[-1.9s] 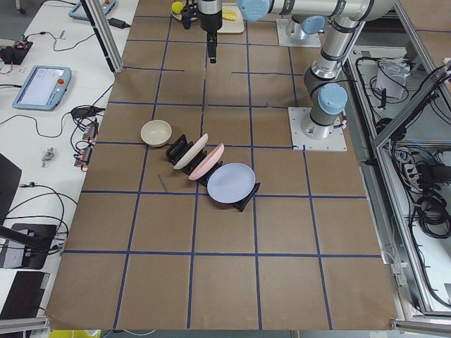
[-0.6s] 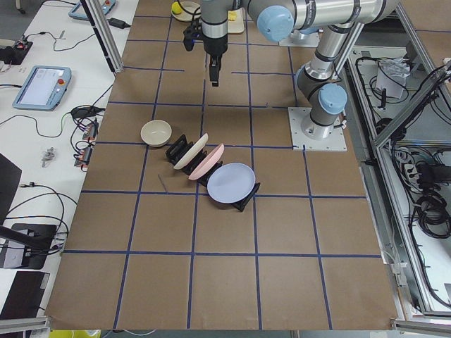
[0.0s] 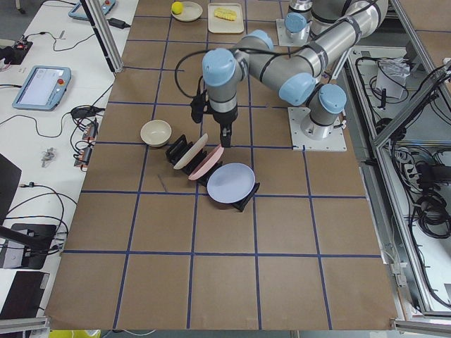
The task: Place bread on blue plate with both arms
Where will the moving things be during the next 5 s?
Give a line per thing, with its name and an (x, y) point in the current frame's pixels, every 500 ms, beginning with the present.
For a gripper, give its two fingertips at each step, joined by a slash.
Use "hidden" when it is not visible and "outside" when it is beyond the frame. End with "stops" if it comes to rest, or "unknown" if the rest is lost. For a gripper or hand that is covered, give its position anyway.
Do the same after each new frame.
blue plate: (231, 183) (231, 183) (231, 183) (231, 183) (231, 183) (232, 179) (235, 169) (234, 145) (230, 116) (225, 88) (212, 76)
yellow bread: (225, 14) (225, 14) (225, 14) (225, 14) (225, 14) (226, 11) (228, 4) hidden hidden hidden hidden
right gripper: (225, 147)/(225, 141) (225, 188)/(225, 179) (224, 217)/(224, 207) (224, 216)/(224, 205) (224, 215)/(224, 203) (226, 208)/(226, 198) (229, 194)/(229, 188) (227, 167)/(227, 163) (224, 136)/(223, 132) (219, 108)/(219, 103) (211, 92)/(211, 88)

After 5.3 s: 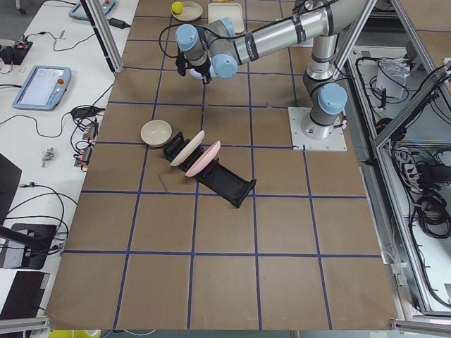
yellow bread: hidden hidden hidden (206, 24) (200, 44) (196, 63) (197, 73) stops
right gripper: (206, 82)/(206, 80) (204, 84)/(204, 80) (201, 85)/(201, 80) (200, 84)/(199, 78) (205, 69)/(205, 64) (210, 56)/(210, 51) stops
left gripper: outside outside outside (206, 25)/(206, 22) (201, 45)/(201, 42) (196, 63)/(196, 60) (194, 66)/(194, 61) (192, 62)/(192, 57) outside outside outside

